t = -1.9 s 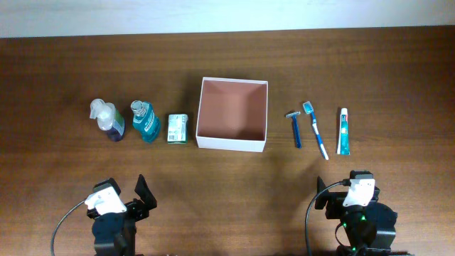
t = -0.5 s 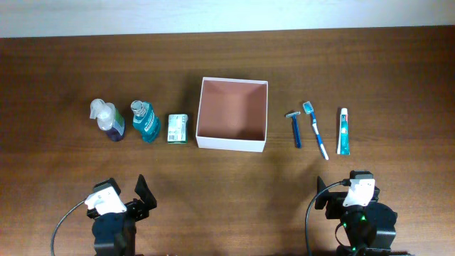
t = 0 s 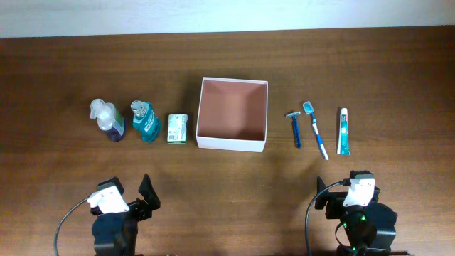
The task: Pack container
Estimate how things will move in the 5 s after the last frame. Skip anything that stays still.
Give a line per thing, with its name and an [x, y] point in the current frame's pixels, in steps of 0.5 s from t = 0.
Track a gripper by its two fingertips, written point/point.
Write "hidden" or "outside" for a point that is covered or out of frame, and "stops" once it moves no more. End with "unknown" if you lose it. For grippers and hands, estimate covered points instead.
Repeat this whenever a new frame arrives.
clear pump bottle with purple liquid: [109, 121] [109, 121] [109, 121] [109, 121] [107, 122] [106, 123] [102, 120] [100, 99] [197, 104] [241, 104] [250, 102]
robot's left gripper: [115, 188]/[147, 176] [99, 162]/[137, 150] [63, 105]/[105, 93] [76, 110]/[113, 105] [89, 117]/[118, 116] [99, 117]/[110, 117] [95, 121]/[108, 120] [82, 89]/[99, 87] [201, 89]/[216, 95] [241, 93]/[253, 100] [244, 98]/[266, 100]

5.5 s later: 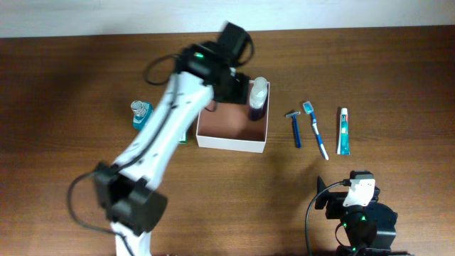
teal mouthwash bottle: [146, 122] [146, 122] [146, 122] [145, 123] [156, 122] [206, 101] [235, 106] [240, 101] [242, 98] stops
robot's left gripper: [209, 92]/[238, 93] [120, 90]/[156, 90] [124, 112]/[153, 113] [136, 115]/[147, 116] [138, 109]/[150, 109] [202, 87]/[215, 91] [229, 93]/[240, 97] [210, 92]/[241, 103] [143, 94]/[180, 98] [156, 124]/[187, 124] [163, 133]/[183, 134]

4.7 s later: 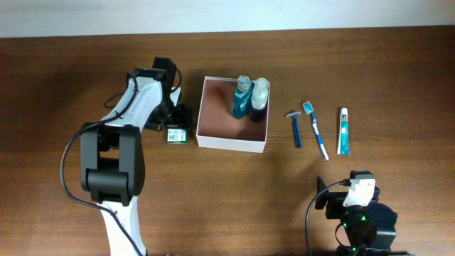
green and white soap box: [178, 129] [170, 129] [175, 120] [211, 100] [221, 106] [223, 113] stops
robot's left gripper: [159, 130]/[188, 130] [166, 133]/[180, 134] [163, 115]/[180, 116] [209, 96]/[226, 98] [205, 105]/[231, 109] [165, 86]/[202, 92] [101, 90]/[152, 91] [84, 112]/[136, 110] stops
robot's right gripper: [319, 178]/[355, 177] [319, 178]/[355, 177] [319, 178]/[355, 177] [319, 178]/[355, 177] [319, 178]/[355, 177] [319, 178]/[355, 177] [307, 176]/[340, 170] [304, 168]/[334, 160] [296, 130]/[326, 128] [282, 120]/[307, 120] [289, 128]/[303, 130]

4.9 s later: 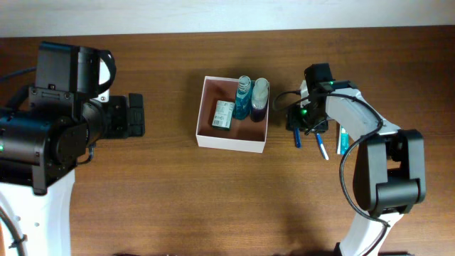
blue razor: [295, 128] [294, 128] [300, 114] hidden [220, 133] stops
blue and white toothbrush: [316, 130] [316, 130] [316, 130] [316, 130] [316, 130] [316, 130] [316, 130] [316, 130] [314, 131] [295, 110] [235, 123]
robot's right gripper: [287, 127]/[304, 129] [292, 133]/[295, 133] [301, 123]/[301, 123] [239, 123]/[239, 123] [225, 128]/[233, 113] [282, 109]/[295, 104] [308, 127]/[327, 128] [307, 131]/[318, 131] [311, 132]/[314, 132] [305, 121]/[305, 121] [226, 130]/[226, 130]

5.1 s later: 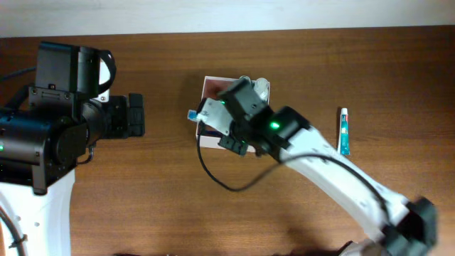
blue and white toothbrush: [222, 128] [232, 128] hidden hidden hidden hidden hidden hidden hidden hidden hidden
teal toothpaste tube: [343, 132] [343, 132] hidden [343, 132] [343, 132] [341, 134] [276, 117] [233, 133] [230, 136] stops
robot's right gripper: [223, 127]/[223, 126] [233, 134]/[240, 116] [293, 106]/[316, 100] [339, 127]/[359, 133] [335, 133]/[345, 136] [336, 137]/[337, 137] [267, 111]/[268, 111] [227, 115]/[228, 113] [230, 124]/[253, 94] [277, 152]/[315, 123] [351, 167]/[407, 148]

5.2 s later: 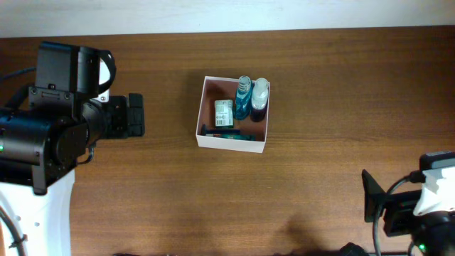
robot's left gripper: [84, 112]/[136, 110] [84, 112]/[136, 110] [84, 112]/[136, 110] [84, 112]/[136, 110] [84, 112]/[136, 110] [61, 100]/[114, 91] [82, 155]/[124, 145] [107, 188]/[144, 180] [115, 186]/[151, 181] stops
robot's right gripper: [361, 169]/[416, 161] [331, 166]/[374, 166] [307, 181]/[341, 175] stops

